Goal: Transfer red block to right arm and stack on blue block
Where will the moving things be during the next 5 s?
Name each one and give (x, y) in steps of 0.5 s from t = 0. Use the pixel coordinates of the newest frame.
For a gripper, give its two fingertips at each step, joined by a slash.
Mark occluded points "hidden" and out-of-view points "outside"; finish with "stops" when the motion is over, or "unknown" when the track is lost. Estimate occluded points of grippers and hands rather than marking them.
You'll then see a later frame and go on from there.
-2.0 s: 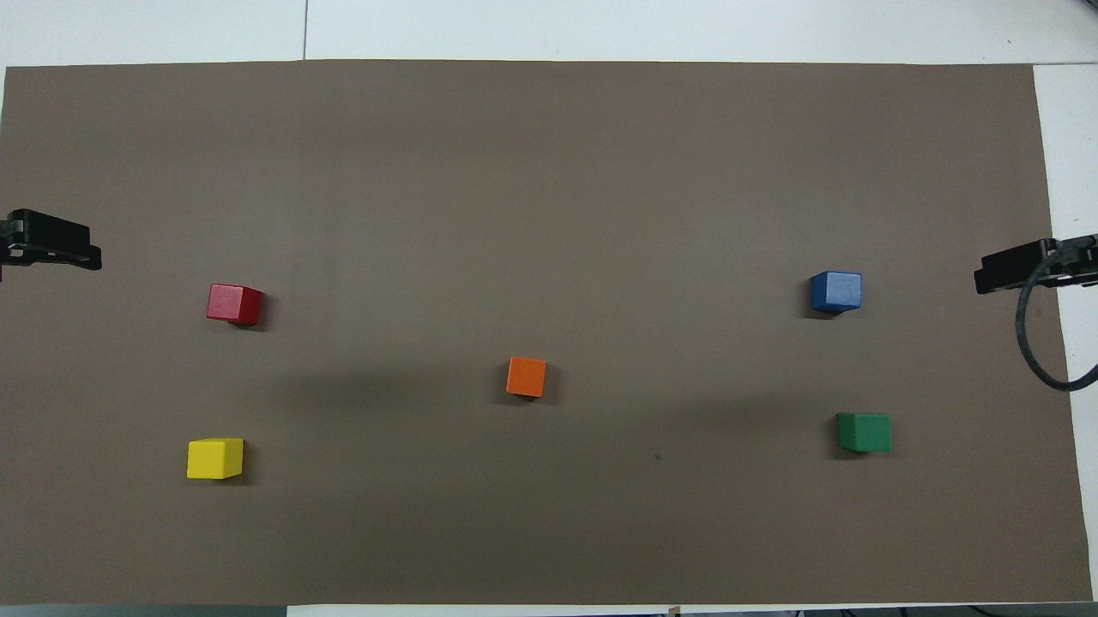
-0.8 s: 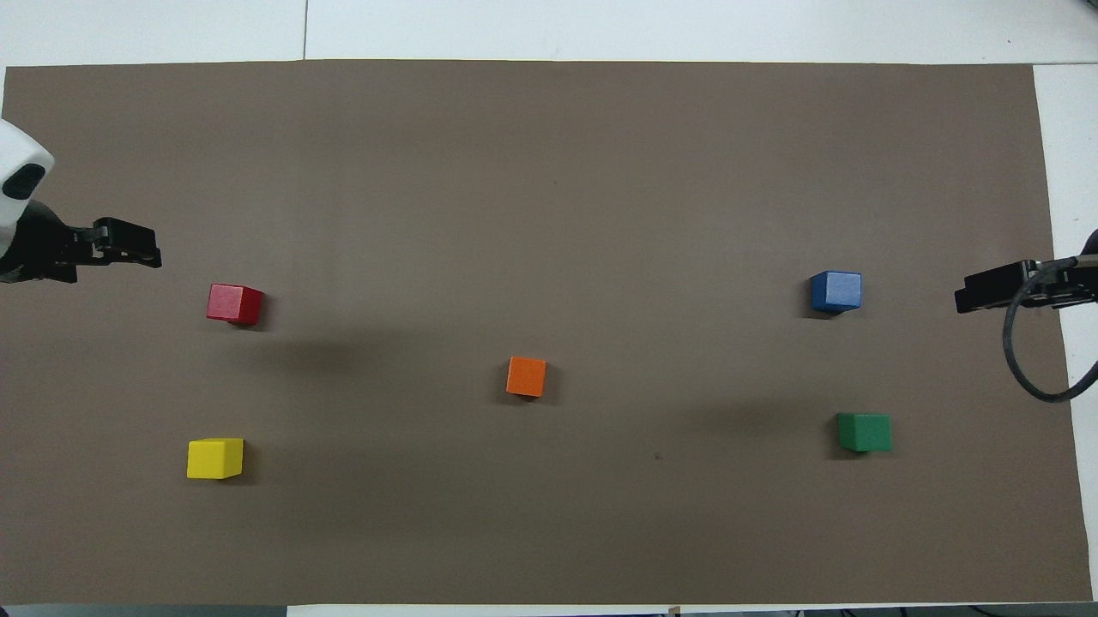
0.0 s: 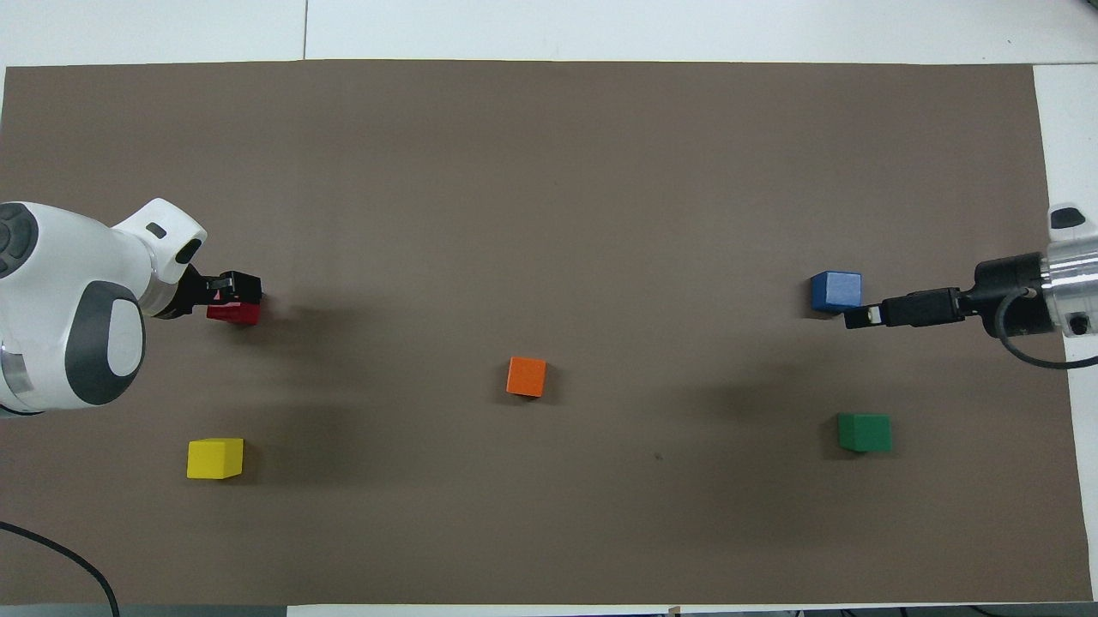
red block: (235, 305) (235, 305) (232, 302) (249, 300) (367, 315) (481, 304) (549, 317) (572, 325) (561, 339) (558, 339) (553, 329)
robot's left gripper: (249, 291)/(186, 301) (256, 295)/(195, 305) (245, 292)/(211, 300) (261, 279)/(230, 306) (377, 286)/(360, 334) (480, 271)/(481, 325) (549, 287)/(555, 341) (571, 300)/(582, 350) (563, 311)/(573, 362) (517, 286)/(533, 369) (311, 267)/(307, 360)
robot's right gripper: (874, 315)/(846, 318) (803, 308)/(804, 307) (747, 332)/(771, 331) (675, 329)/(722, 320) (607, 321)/(667, 308) (556, 341)/(628, 324) (544, 340)/(610, 322) (526, 334)/(590, 317) (528, 332)/(567, 321) (526, 328)/(563, 318) (513, 309)/(543, 298)

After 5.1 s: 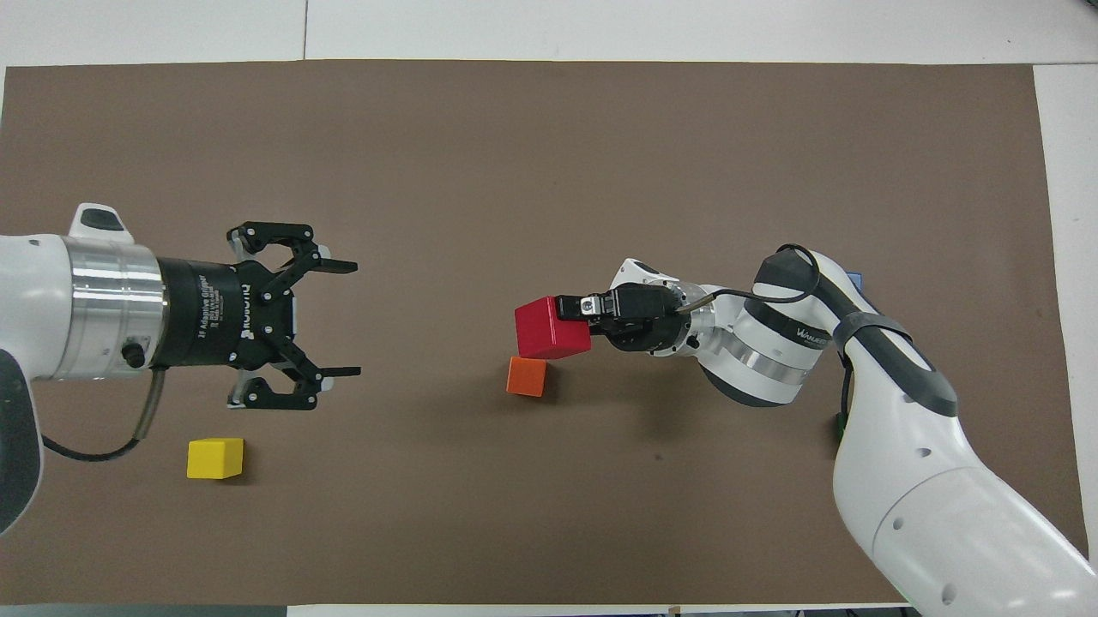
red block: (552, 327) (567, 314) (660, 321) (760, 323) (871, 310) (863, 302) (857, 288) stops
robot's left gripper: (294, 267)/(283, 358) (144, 276)/(84, 337) (99, 270)/(8, 288) (117, 265)/(28, 276) (98, 277)/(3, 290) (96, 261)/outside stops
robot's right gripper: (510, 305)/(538, 294) (551, 294)/(555, 284) (647, 310)/(632, 310) (783, 311)/(745, 318) (887, 295)/(838, 299) (884, 287)/(840, 285) (879, 276)/(838, 274) (875, 266)/(835, 264) (873, 270)/(834, 268) (867, 273)/(830, 272) (874, 272)/(822, 271)

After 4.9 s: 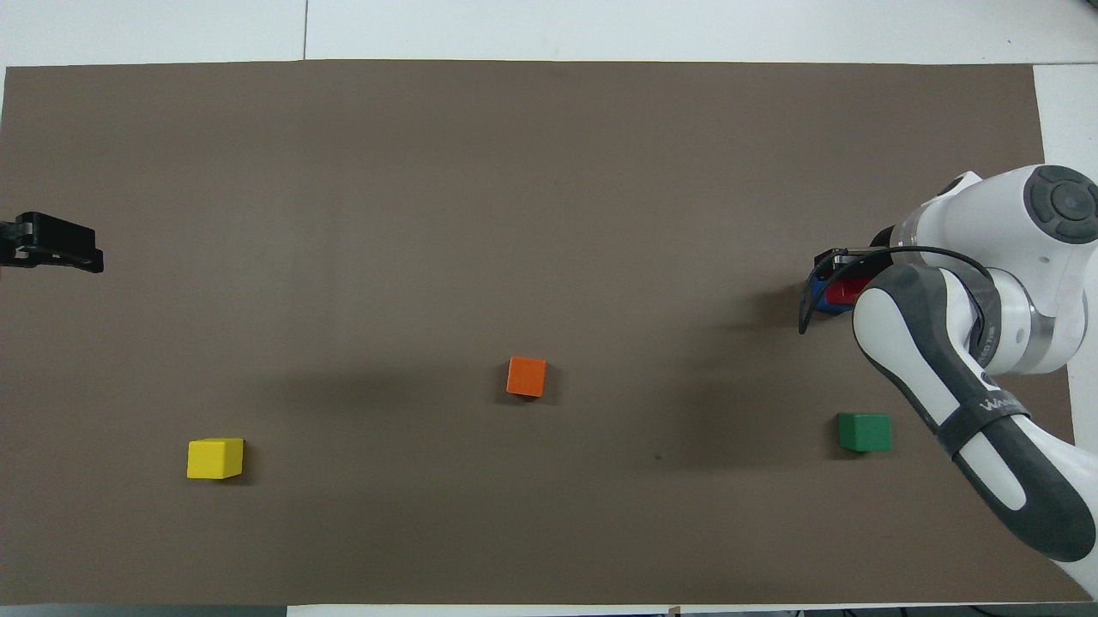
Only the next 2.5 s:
robot's right gripper: (870, 272)/(824, 271) (896, 258)/(831, 258) (966, 242)/(887, 250) (1082, 288)/(988, 298) outside/(1027, 308) outside/(1003, 304)

